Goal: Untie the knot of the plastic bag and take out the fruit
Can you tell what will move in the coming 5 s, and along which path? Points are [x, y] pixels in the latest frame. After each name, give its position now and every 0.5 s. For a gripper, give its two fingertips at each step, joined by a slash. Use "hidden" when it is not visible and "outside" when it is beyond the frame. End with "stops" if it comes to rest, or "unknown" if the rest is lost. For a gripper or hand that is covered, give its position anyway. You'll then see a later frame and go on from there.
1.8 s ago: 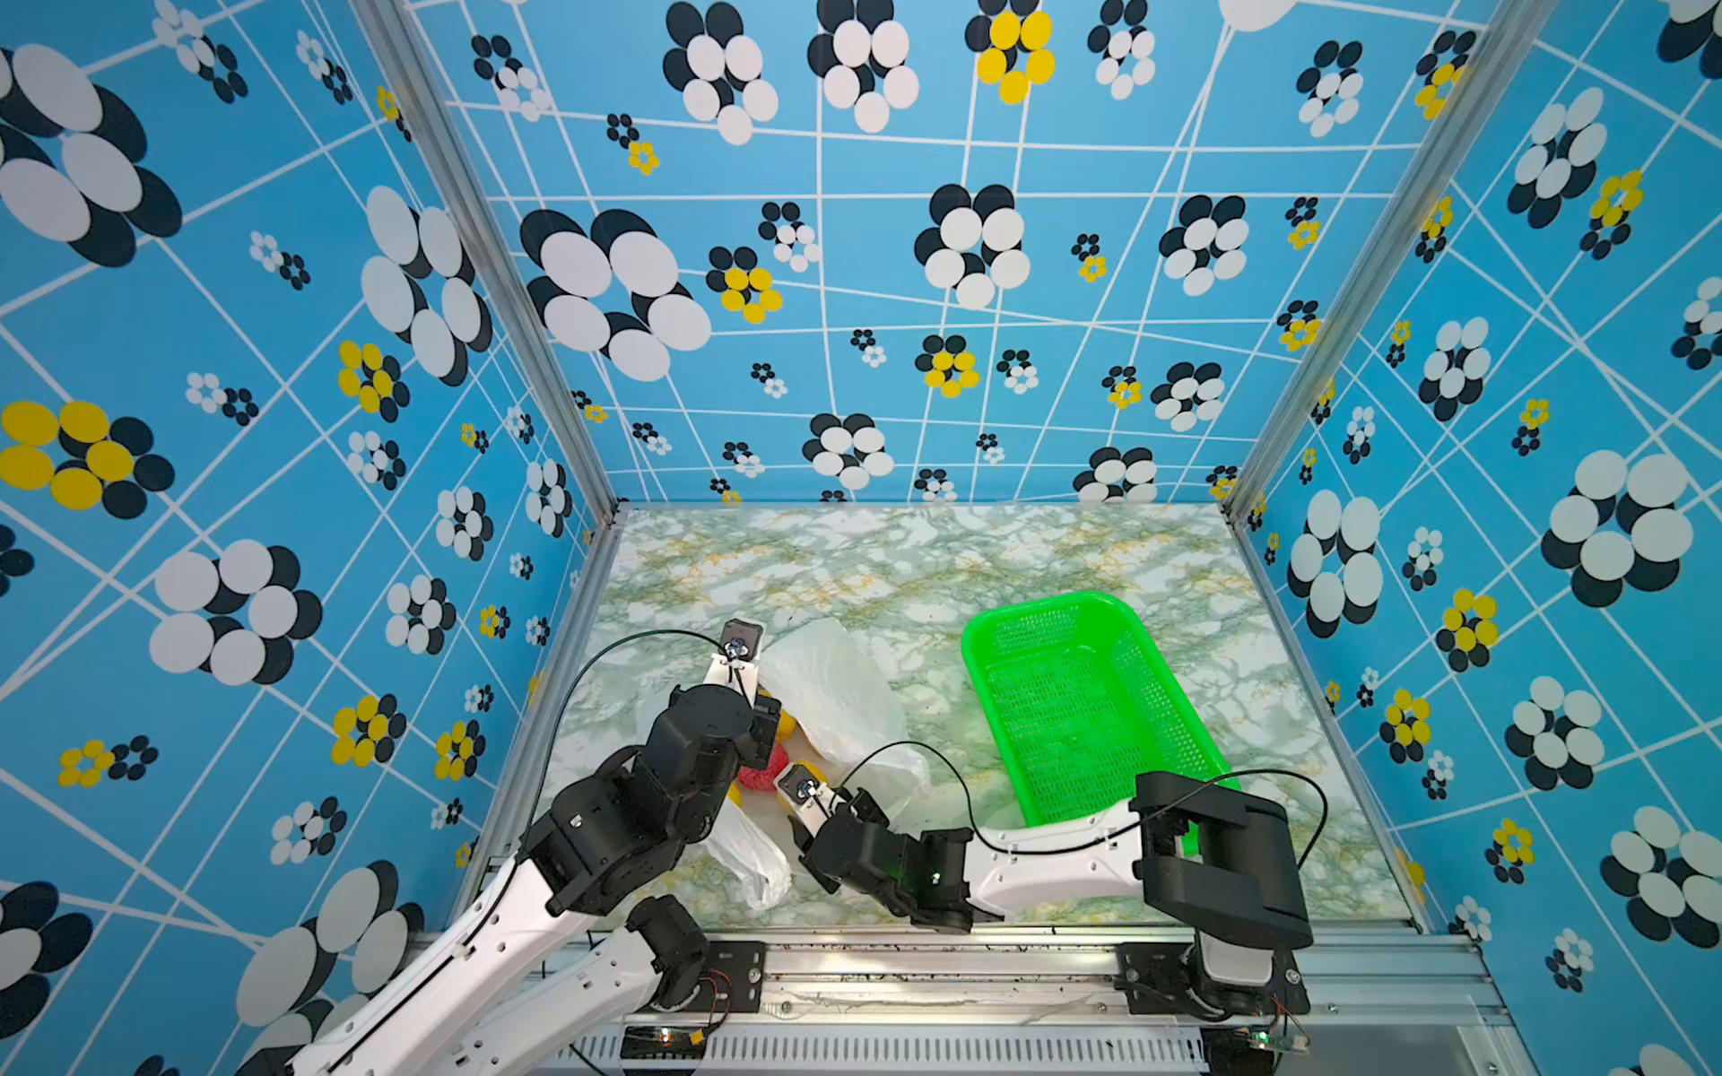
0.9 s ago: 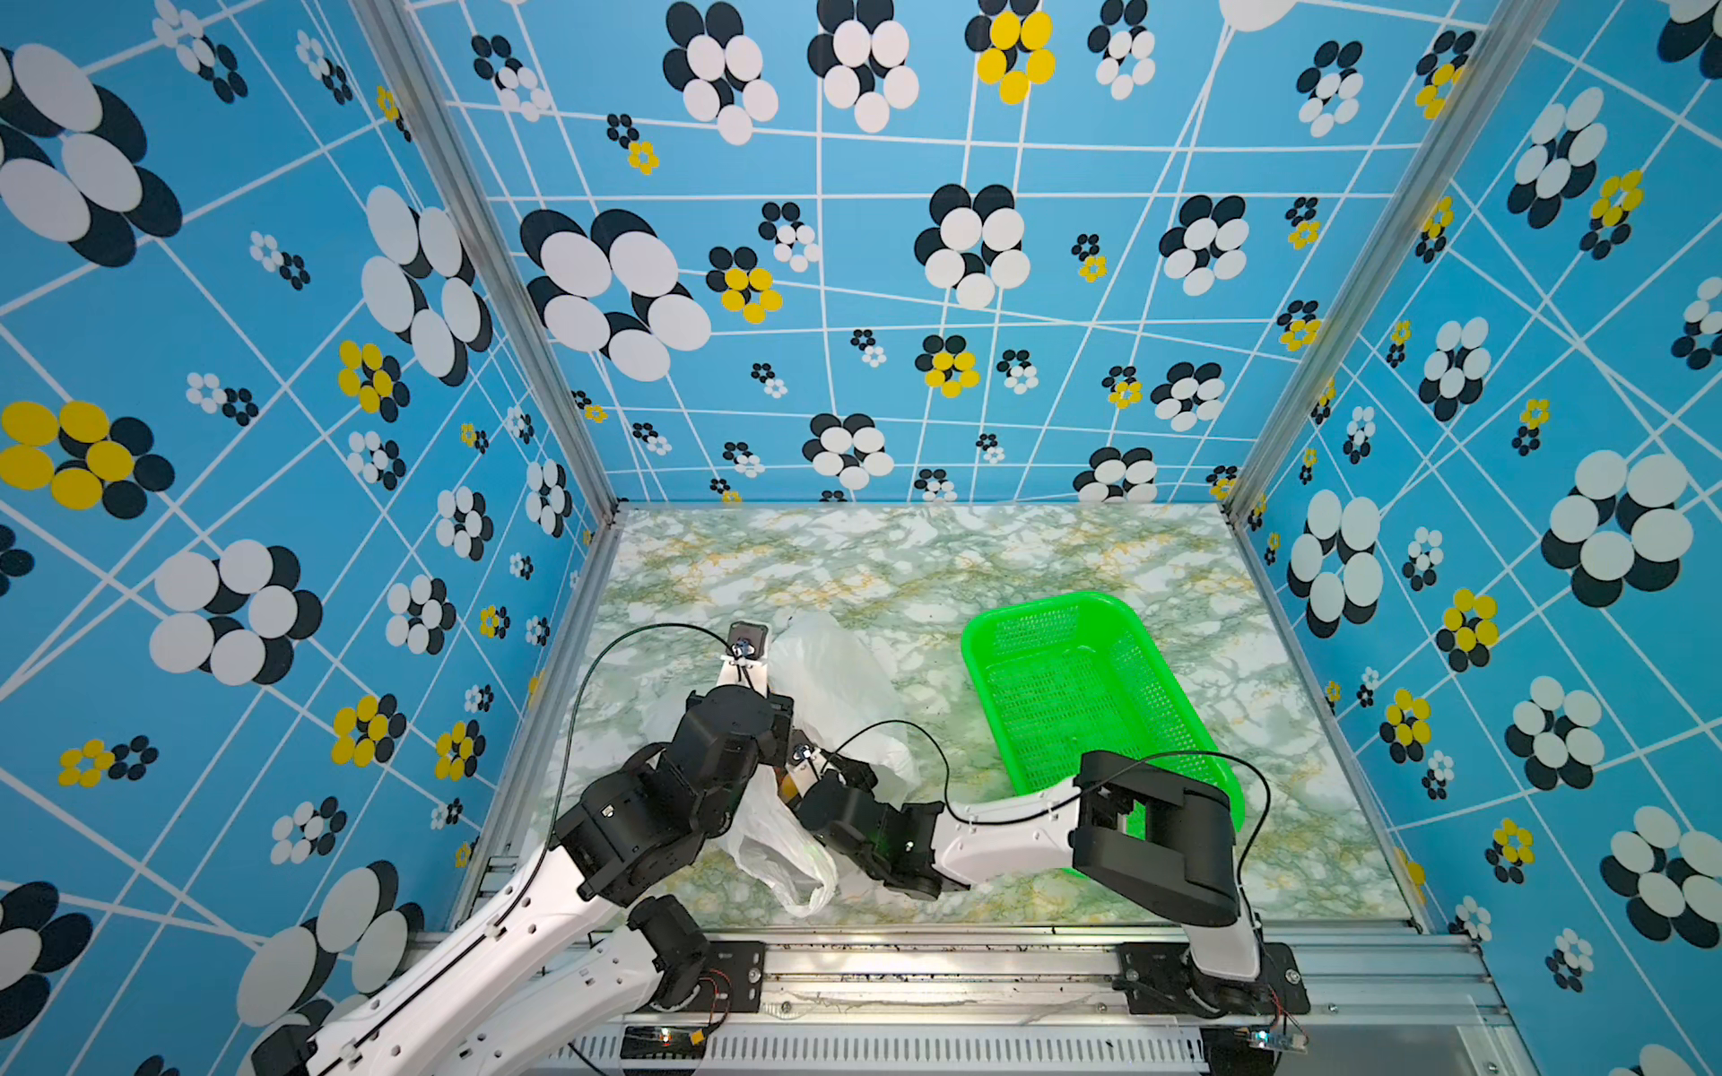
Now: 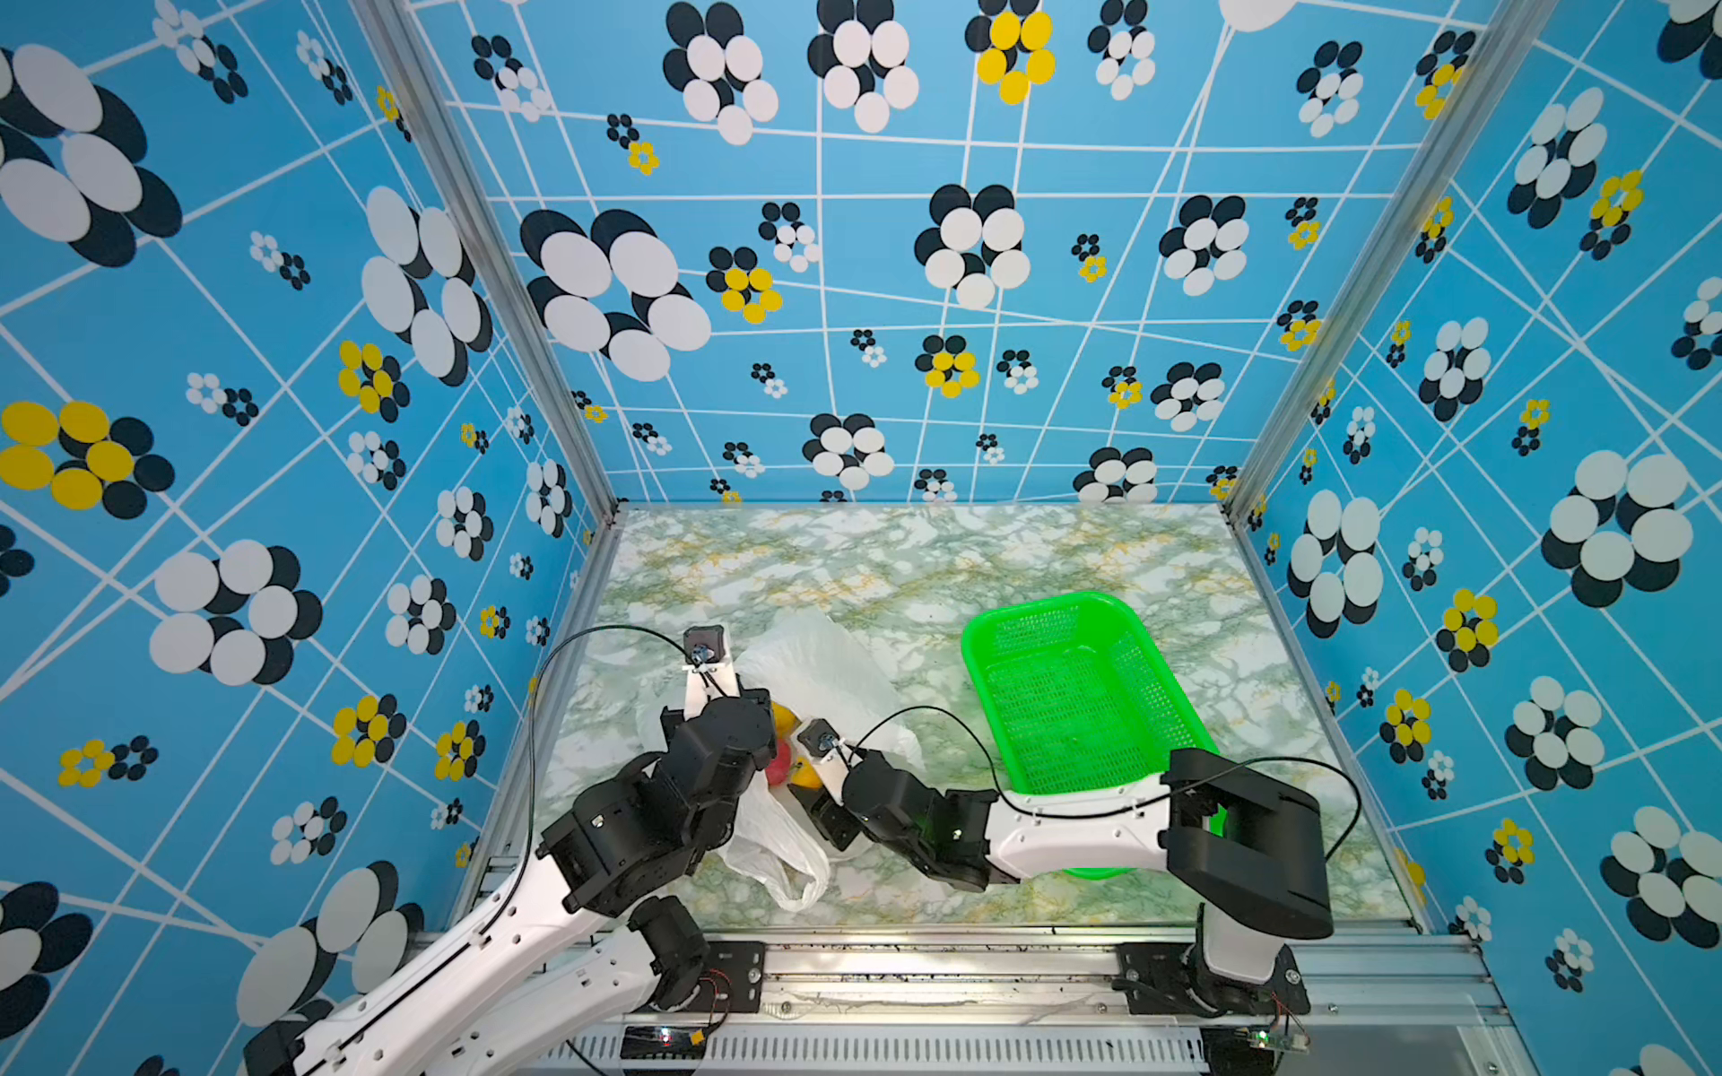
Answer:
small orange fruit: [805, 772] [856, 788] [989, 724] [1122, 659] hidden hidden [1063, 659] stops
robot's right gripper: [792, 787]/[821, 756] [830, 807]/[856, 767] [971, 707]/[1008, 686] [1102, 658]/[1141, 668] [1062, 657]/[1096, 667] [1048, 639]/[1084, 649] [1056, 625]/[1117, 645] [1056, 656]/[1101, 693] [976, 685]/[1006, 684] [859, 806]/[873, 790] [789, 825]/[802, 809]

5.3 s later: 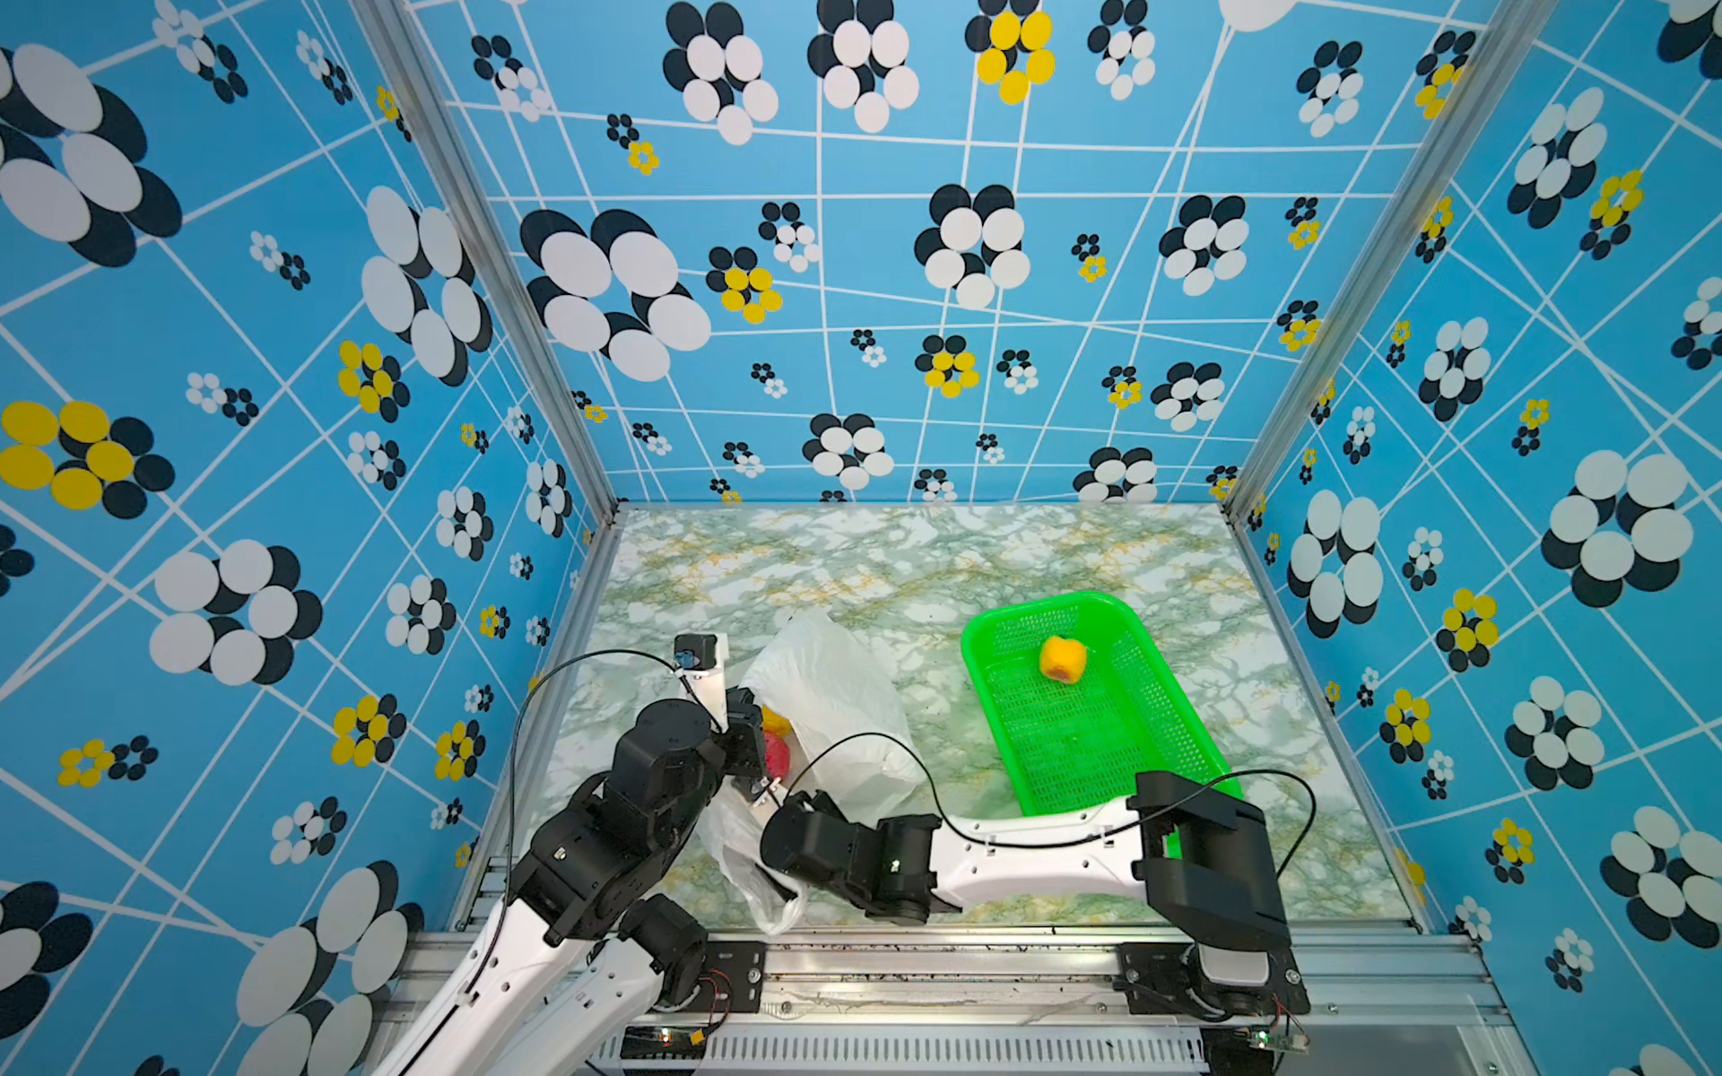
red fruit: [764, 759] hidden hidden hidden hidden [772, 788] [822, 788] [978, 713] hidden hidden [1087, 710]
robot's right gripper: [749, 838]/[772, 811] [736, 846]/[786, 796] [729, 765]/[782, 733] [734, 751]/[772, 728] [755, 762]/[791, 740] [750, 782]/[787, 756] [792, 801]/[824, 765] [932, 700]/[971, 675] [1059, 630]/[1100, 633] [1087, 665]/[1127, 675] [1078, 677]/[1131, 691]

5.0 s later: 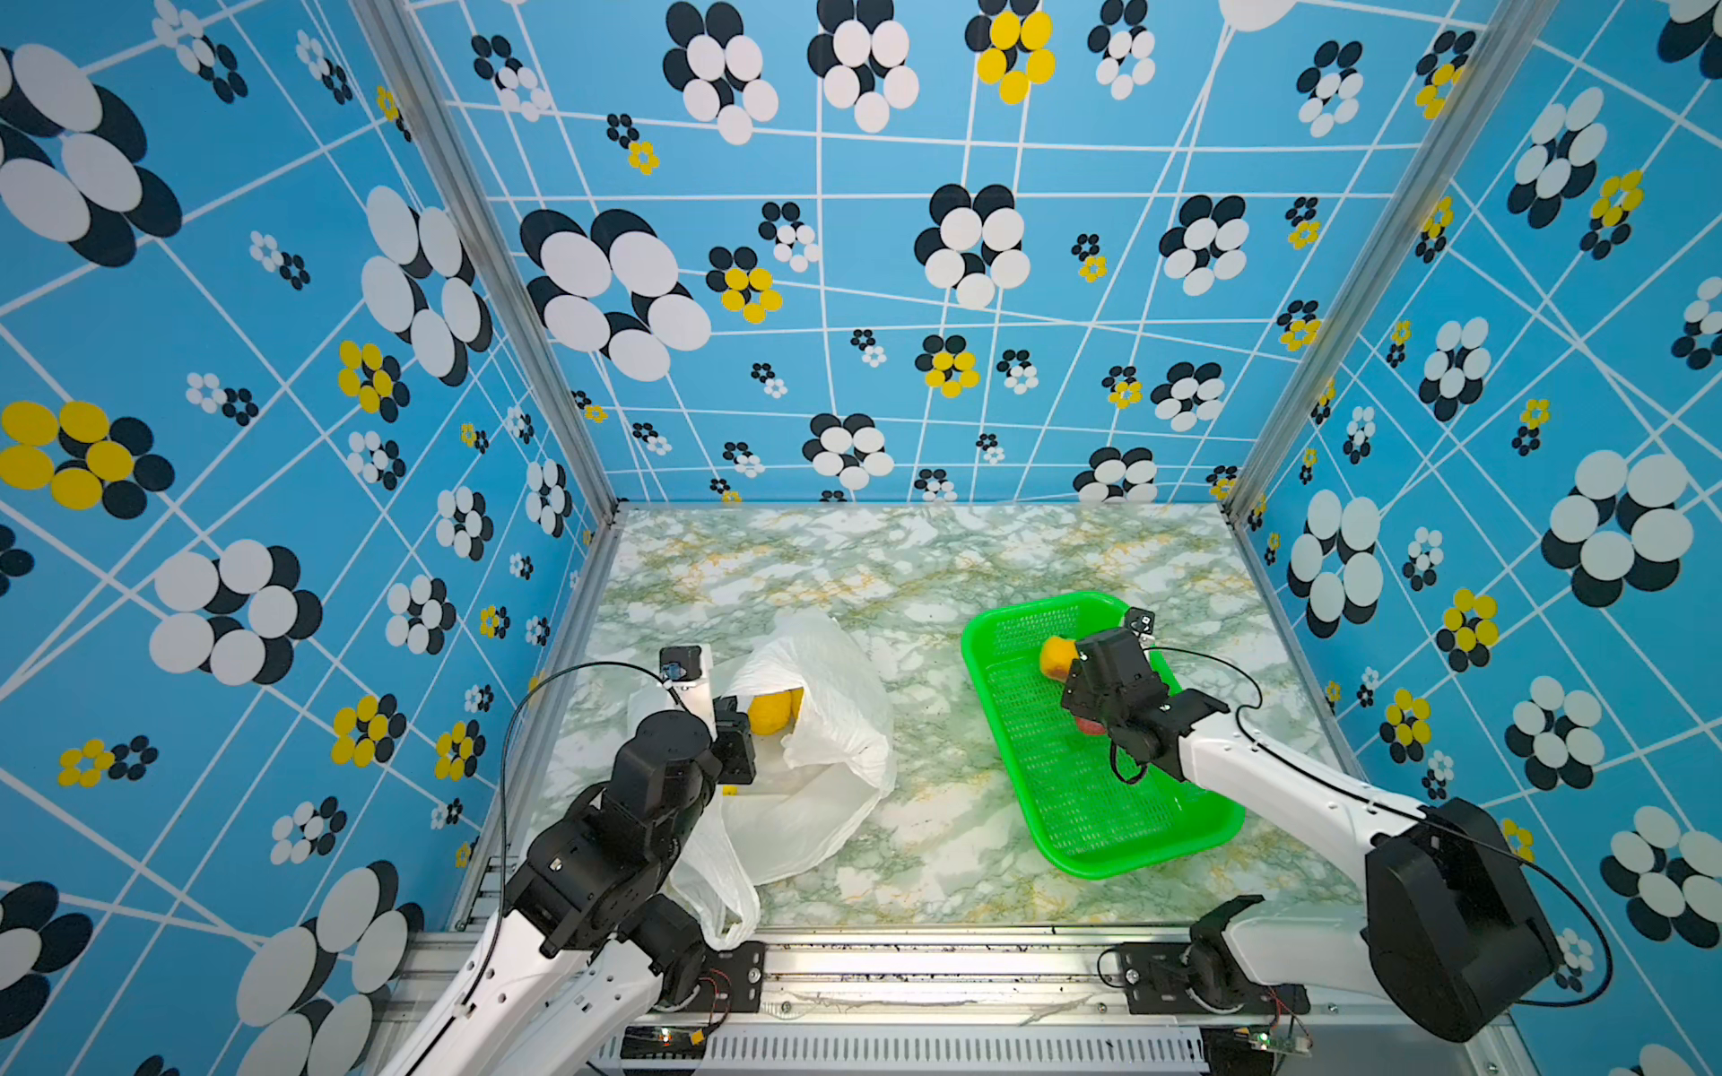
long yellow fruit: [770, 713] [770, 713] [770, 713] [770, 713] [770, 714] [770, 718] [770, 721] [773, 725] [783, 734] [815, 745] [952, 686]
robot's right gripper: [1078, 677]/[1131, 691] [1055, 670]/[1101, 674] [875, 790]/[895, 770] [774, 826]/[784, 813] [761, 773]/[779, 761] [790, 748]/[827, 728] [805, 741]/[836, 725] [811, 749]/[827, 739] [796, 776]/[811, 764] [823, 781]/[838, 767] [946, 722]/[963, 712]

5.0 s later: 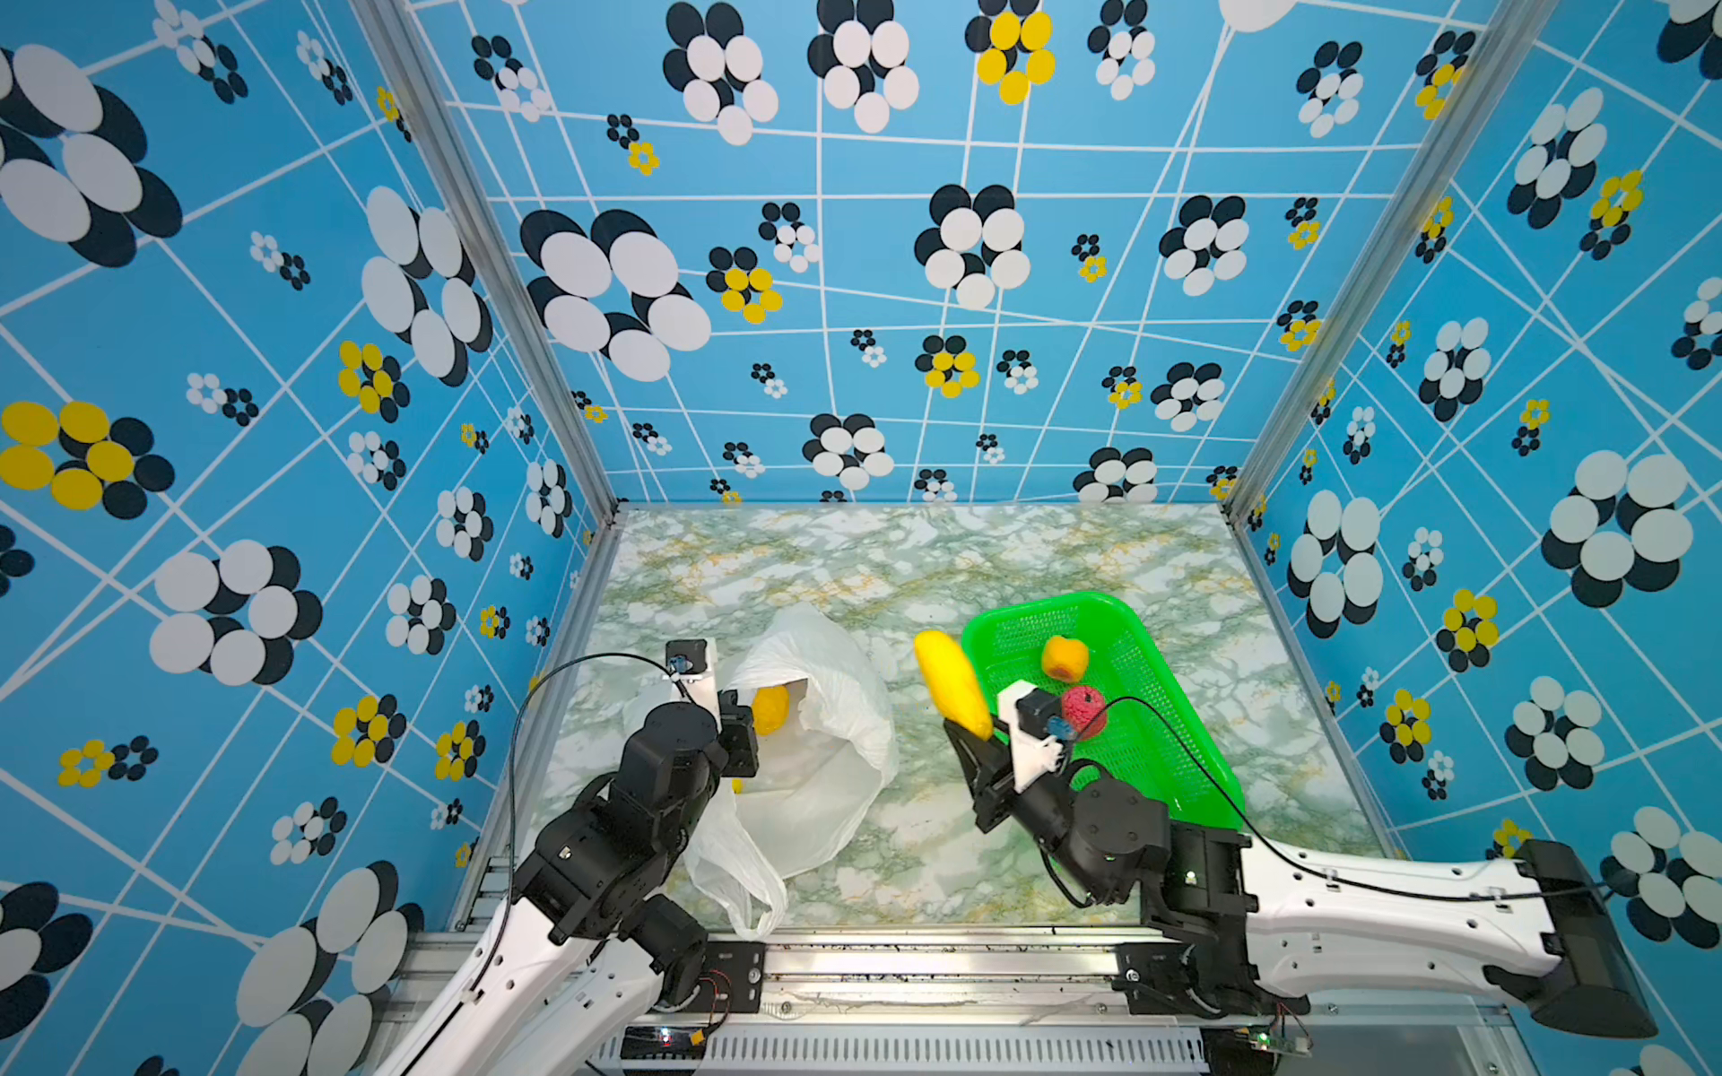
long yellow fruit: [952, 686] [1098, 644] [1111, 675] hidden [1109, 702] stops
robot's left gripper: [735, 691]/[735, 691] [744, 679]/[744, 680] [745, 677]/[745, 677] [740, 677]/[740, 677] [737, 679]/[738, 679] [741, 679]/[741, 679] [746, 679]/[746, 679] [746, 676]/[746, 676] [750, 677]/[750, 677] [751, 663]/[751, 663] [758, 665]/[759, 665]
robot's right gripper: [947, 722]/[963, 712] [1087, 672]/[1106, 675] [1094, 706]/[1110, 711] [1084, 704]/[1127, 718] [1080, 690]/[1126, 701] [943, 756]/[972, 734] [803, 827]/[822, 798] [763, 815]/[779, 796] [748, 777]/[786, 744] [726, 735]/[776, 704] [717, 733]/[767, 702]

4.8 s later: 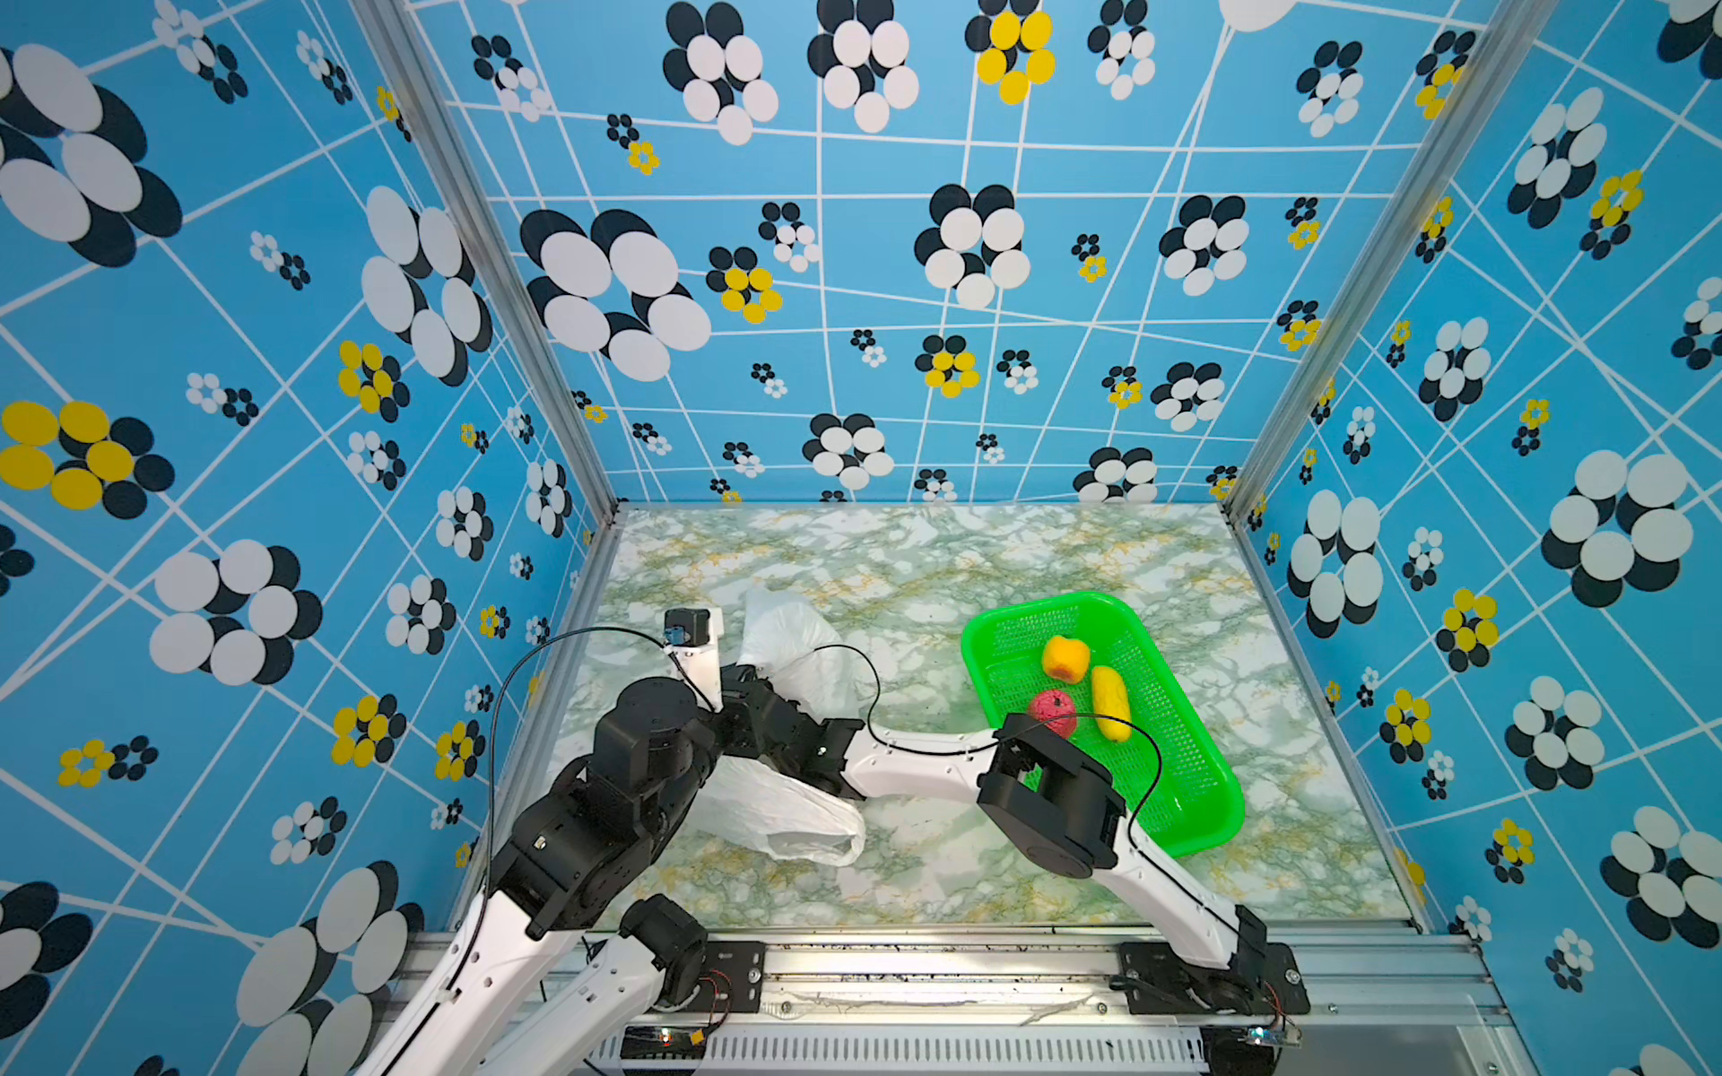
round yellow-orange fruit: hidden hidden hidden hidden [912, 734] [1020, 722] [1098, 716] hidden hidden [1080, 756] [1082, 756]
robot's left gripper: [755, 665]/[755, 665] [787, 669]/[787, 669] [784, 669]/[784, 670] [783, 667]/[783, 667] [784, 667]/[784, 667] [784, 667]/[784, 667] [775, 679]/[775, 679] [718, 672]/[718, 672] [766, 682]/[766, 682] stops
robot's right gripper: [723, 707]/[775, 681] [686, 717]/[737, 690] [733, 714]/[764, 697] [766, 737]/[801, 717] [862, 734]/[897, 711] [1009, 681]/[1049, 673] [1077, 704]/[1118, 712] [1087, 717]/[1126, 729] [1071, 715]/[1129, 736] [1031, 713]/[1068, 713] [839, 818]/[857, 800]

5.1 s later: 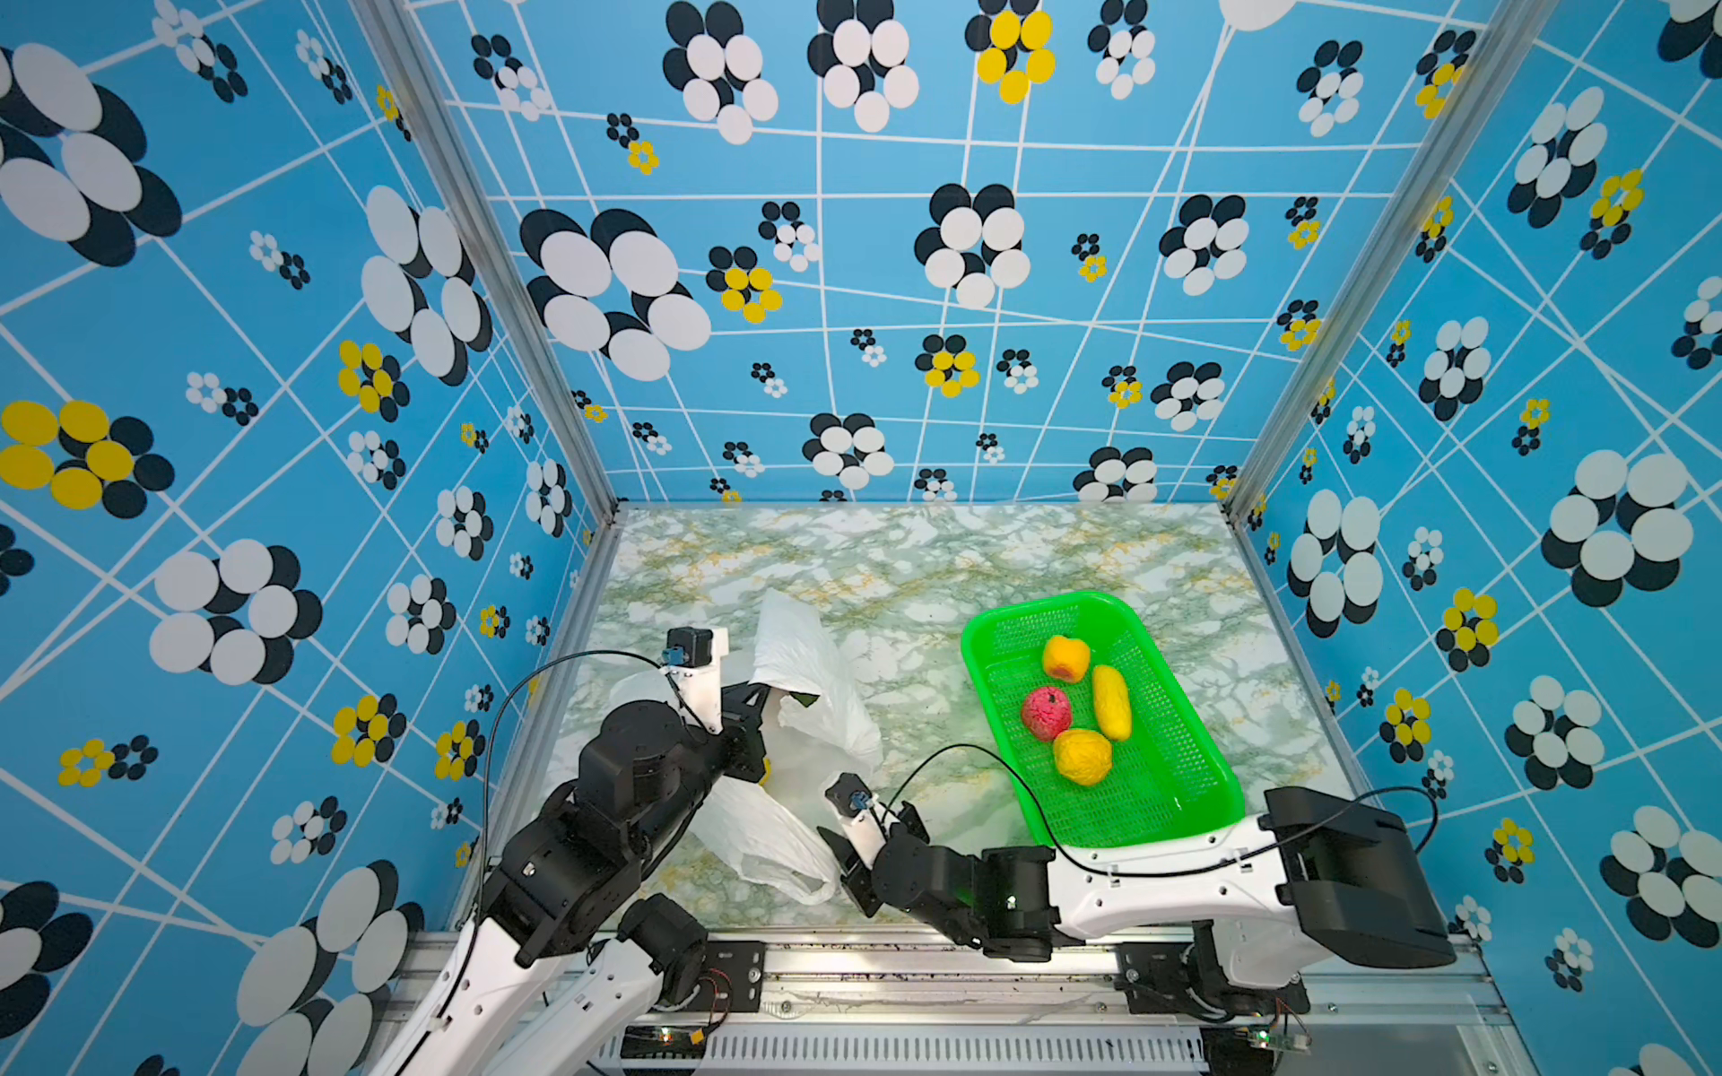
robot's right gripper: [820, 830]/[837, 811] [770, 829]/[789, 811] [715, 805]/[764, 767] [708, 778]/[752, 746] [730, 777]/[751, 761] [758, 818]/[774, 801] [783, 814]/[804, 794] [685, 838]/[732, 787] [705, 786]/[751, 750] [676, 774]/[721, 740] [691, 761]/[719, 738]

